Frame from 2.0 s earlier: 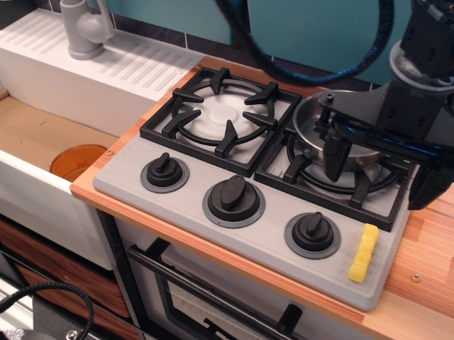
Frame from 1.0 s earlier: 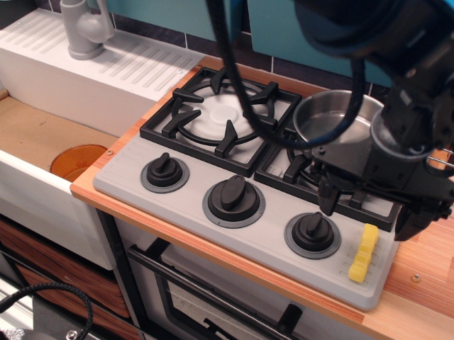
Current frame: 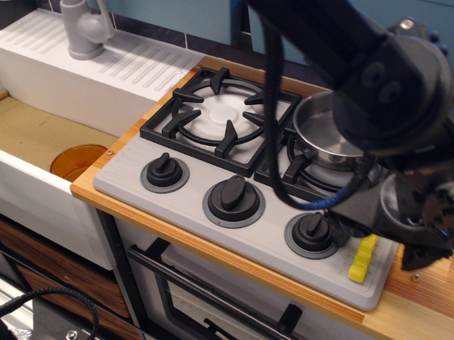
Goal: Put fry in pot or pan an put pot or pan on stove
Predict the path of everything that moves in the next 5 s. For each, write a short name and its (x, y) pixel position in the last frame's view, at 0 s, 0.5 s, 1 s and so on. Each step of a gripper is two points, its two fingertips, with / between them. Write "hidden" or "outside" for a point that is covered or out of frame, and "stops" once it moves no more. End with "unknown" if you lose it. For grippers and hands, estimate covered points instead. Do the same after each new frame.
yellow crinkle fry: (363, 253) (376, 256) (375, 261) (392, 173) (375, 95) (361, 94) (374, 118) (342, 140) stops
black robot gripper: (338, 246)/(405, 269) (358, 251)/(397, 265) (360, 259)/(386, 268) (376, 175)/(404, 185) (358, 101)/(384, 108) (349, 97)/(372, 105) (362, 114)/(389, 122) (340, 110)/(398, 130) (315, 80)/(374, 98) (294, 67)/(350, 86) (275, 65)/(327, 88)

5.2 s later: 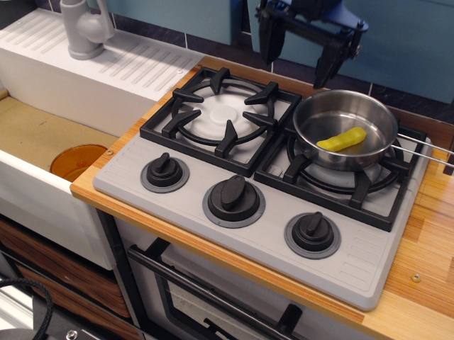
yellow crinkle fry: (342, 140) (342, 140) (342, 140) (342, 140) (341, 140) (340, 143) (338, 143) (311, 105) (273, 67) (243, 79) (239, 97)
steel pot with wire handle: (346, 130) (346, 130) (346, 130) (346, 130) (345, 130) (346, 133) (343, 134) (305, 91) (258, 50) (227, 63) (219, 85)
black robot gripper: (267, 64)/(317, 89) (276, 75)/(327, 100) (285, 89)/(334, 115) (276, 102)/(319, 124) (266, 115)/(304, 134) (280, 120)/(301, 131) (287, 114)/(299, 120) (254, 67)/(266, 73) (211, 31)/(222, 35) (186, 50)/(196, 54) (177, 76)/(196, 85)

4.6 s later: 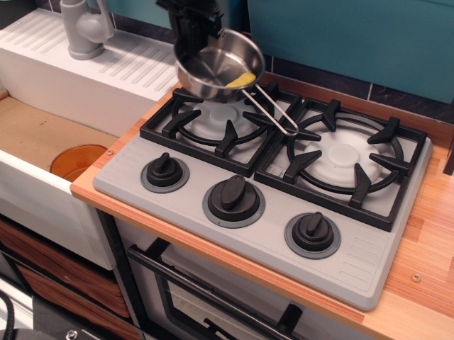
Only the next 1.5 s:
yellow crinkle fry: (238, 84) (239, 101) stops
steel pot with wire handle: (221, 67) (219, 90) (219, 94) (219, 94)
black robot gripper: (181, 55)/(192, 59) (176, 81)/(197, 91) (170, 52)/(203, 68) (176, 27)/(217, 45)

